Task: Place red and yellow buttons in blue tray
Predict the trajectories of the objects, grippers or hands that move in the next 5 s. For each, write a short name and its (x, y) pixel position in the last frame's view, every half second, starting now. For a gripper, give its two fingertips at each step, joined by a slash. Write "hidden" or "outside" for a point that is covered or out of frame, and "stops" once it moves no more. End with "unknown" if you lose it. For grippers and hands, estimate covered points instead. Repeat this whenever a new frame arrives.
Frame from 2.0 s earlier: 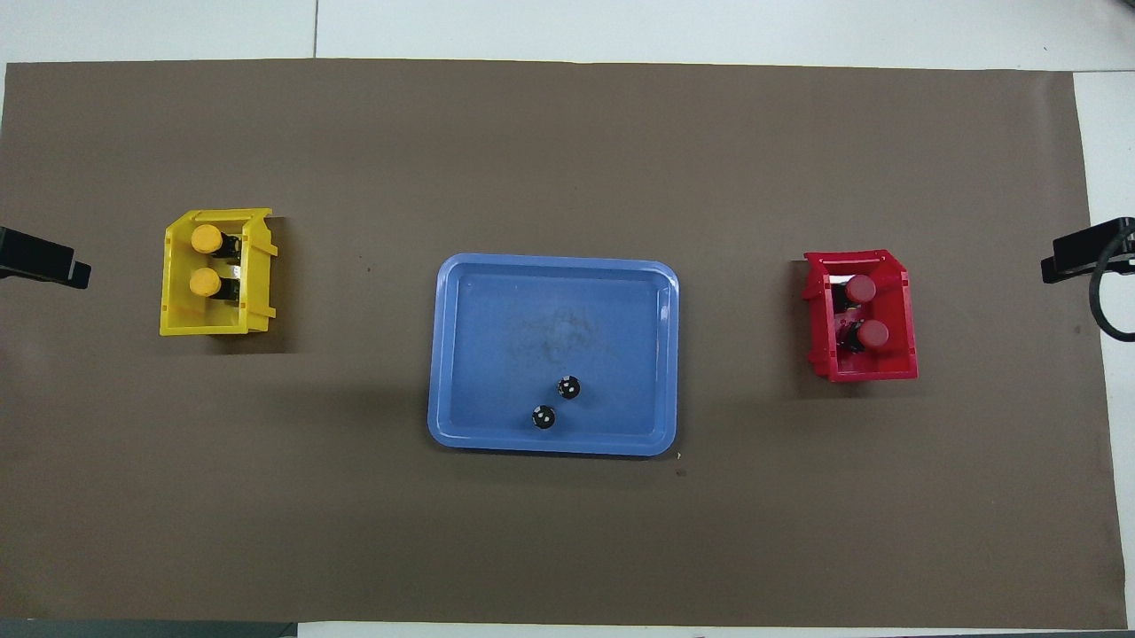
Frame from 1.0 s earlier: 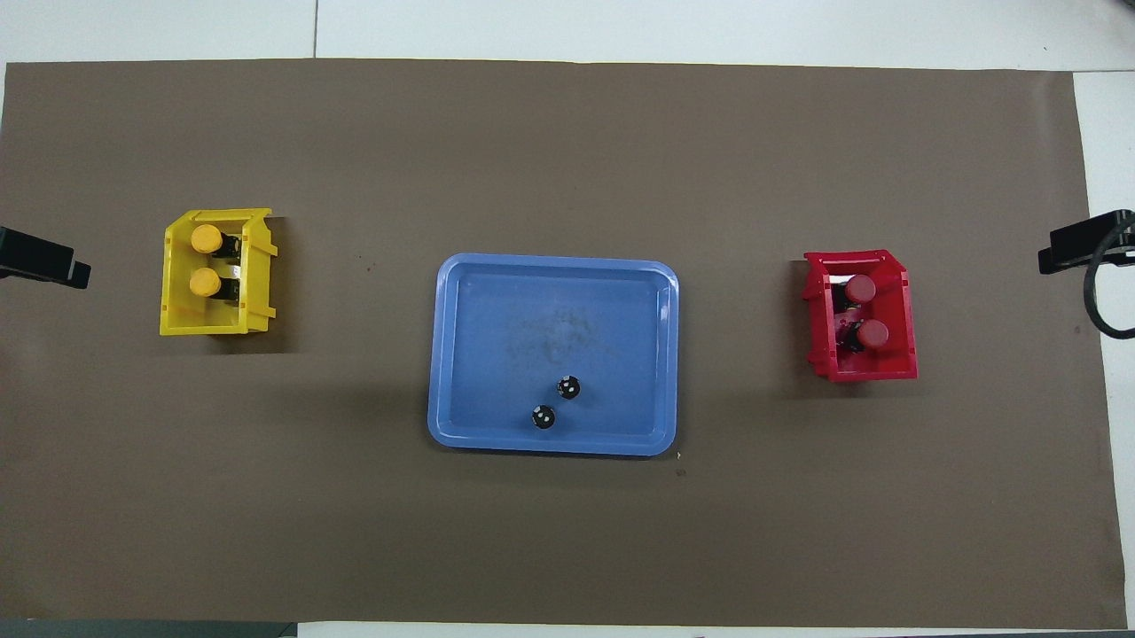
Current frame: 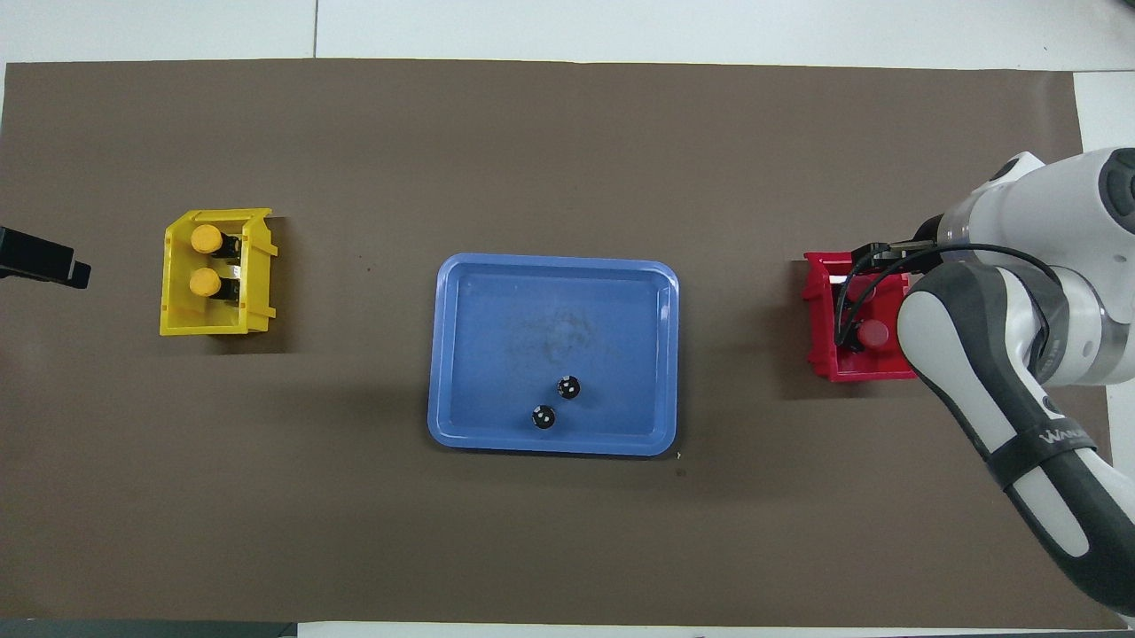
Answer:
red button: (857, 291) hidden hidden hidden (622, 276) hidden (566, 308) stops
yellow button: (215, 241) (215, 241) (215, 241) (215, 241) (215, 241) (215, 241) (215, 241) (226, 232) (253, 211) (412, 269) (508, 318)
robot's left gripper: (75, 275)/outside (75, 275)/outside (75, 275)/outside (87, 276)/outside (133, 257)/(53, 253) (193, 243)/(137, 240) (214, 231)/(164, 229) (225, 232)/(182, 230) (188, 195)/(155, 195) (485, 269)/(454, 273) (510, 303)/(482, 307)
robot's right gripper: (915, 263)/(861, 265) (891, 282)/(847, 284) (876, 285)/(848, 287) (890, 250)/(857, 253) (648, 268)/(616, 265) (593, 295)/(565, 291) (602, 298)/(553, 293) (799, 229)/(737, 228) (912, 305)/(860, 310) (902, 317)/(857, 322) (888, 326)/(852, 330)

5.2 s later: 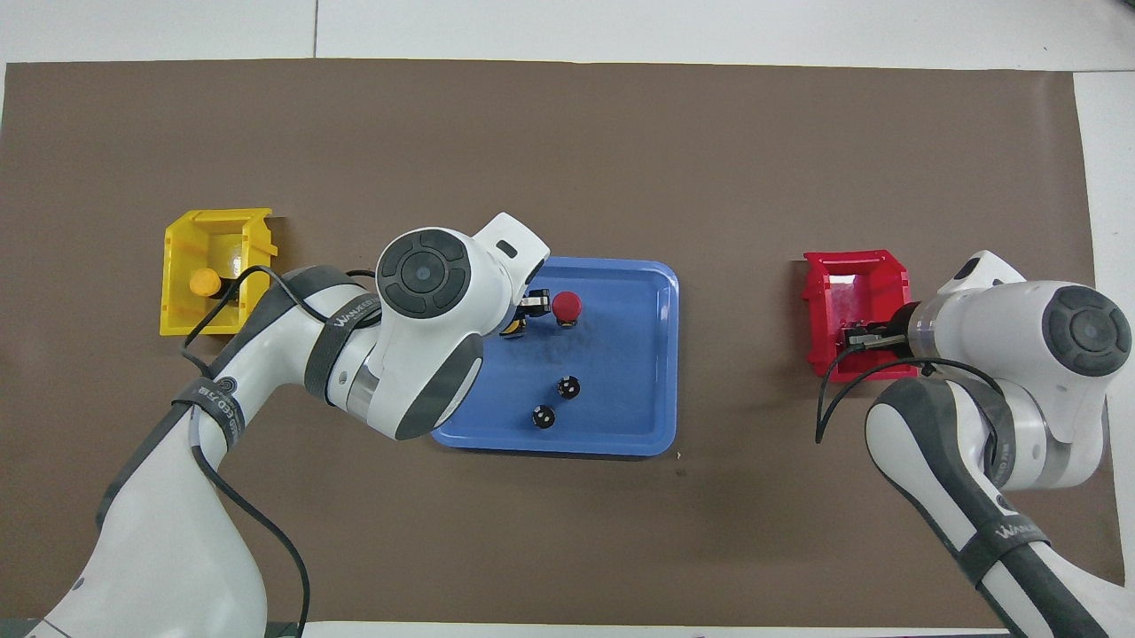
red button: (867, 335) (880, 304) hidden hidden hidden hidden (637, 315) stops
yellow button: (213, 284) hidden (213, 284) (213, 284) (213, 284) (229, 272) (266, 264) (453, 342) (466, 343) (464, 338) (460, 334)
robot's left gripper: (517, 308)/(489, 311) (475, 286)/(402, 293) (231, 241)/(161, 242) (224, 259)/(174, 259) (225, 270)/(176, 270) (211, 269)/(182, 269) (272, 243)/(237, 246) (459, 326)/(429, 329) (473, 326)/(445, 330) (467, 322)/(439, 325) (483, 320)/(419, 326)
robot's right gripper: (881, 331)/(852, 334) (906, 297)/(875, 301) (712, 268)/(679, 268) (649, 299)/(620, 298) (657, 312)/(626, 311) (752, 260)/(680, 250) (1025, 232)/(929, 218) (1132, 267)/(1029, 258) (1132, 273)/(1029, 265) (1132, 271)/(1029, 265) (1128, 257)/(1025, 253)

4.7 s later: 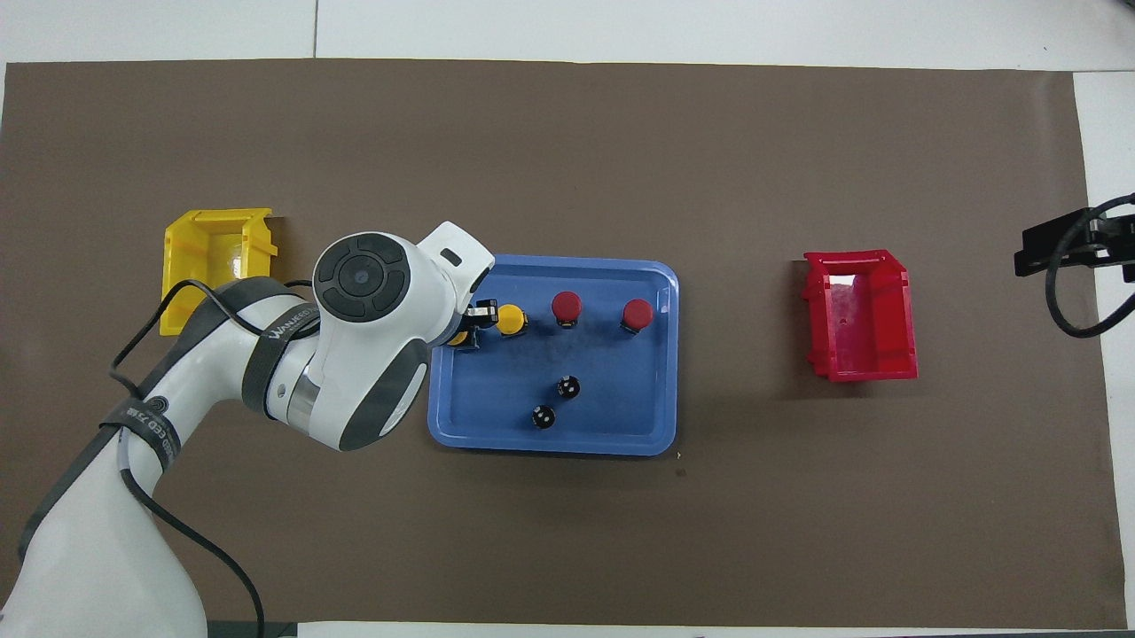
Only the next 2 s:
robot's left gripper: (466, 320)/(436, 324) (478, 322)/(408, 328) (358, 303)/(274, 301) (171, 296)/(80, 300) (82, 295)/outside

